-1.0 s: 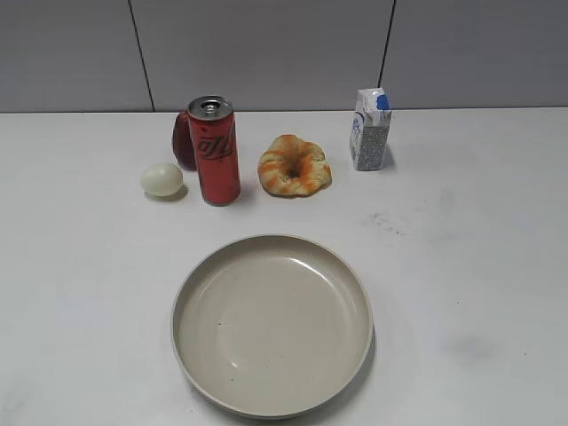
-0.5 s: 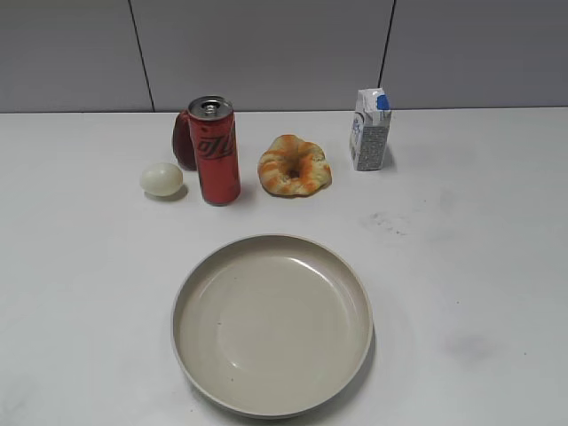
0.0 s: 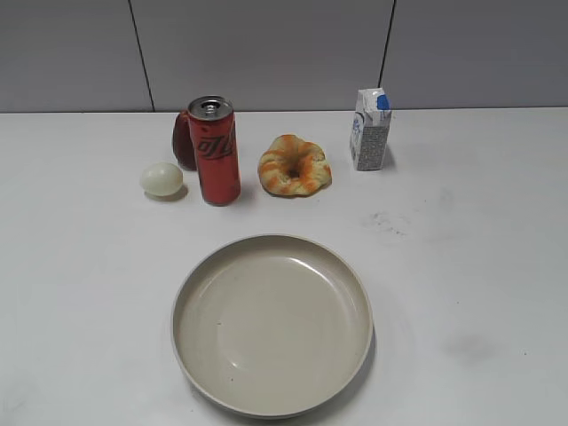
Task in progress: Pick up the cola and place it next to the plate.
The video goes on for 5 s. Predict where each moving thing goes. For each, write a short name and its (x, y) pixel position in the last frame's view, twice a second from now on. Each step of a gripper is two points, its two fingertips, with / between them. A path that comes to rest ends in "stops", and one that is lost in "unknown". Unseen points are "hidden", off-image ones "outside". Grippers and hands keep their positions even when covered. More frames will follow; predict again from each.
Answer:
red cola can: (215, 151) (215, 151) (215, 151) (215, 151) (215, 151) (213, 151) (217, 123) (186, 109) (116, 215) (113, 254) (123, 274)
robot's right gripper: outside outside (423, 92)/(466, 90) (226, 74)/(277, 58) (179, 103)/(225, 83) (188, 130)/(225, 113) (191, 115)/(226, 99) (154, 50)/(200, 30) (54, 225)/(103, 187) (62, 255)/(104, 216) (76, 266)/(115, 226)

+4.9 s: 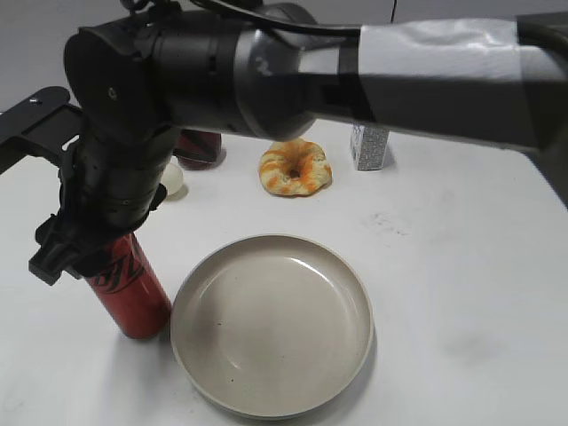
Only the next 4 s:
robot's right gripper: (76, 266)/(115, 226) (77, 276)/(125, 227) (83, 131)/(148, 92) (384, 110)/(442, 88) outside outside outside outside outside

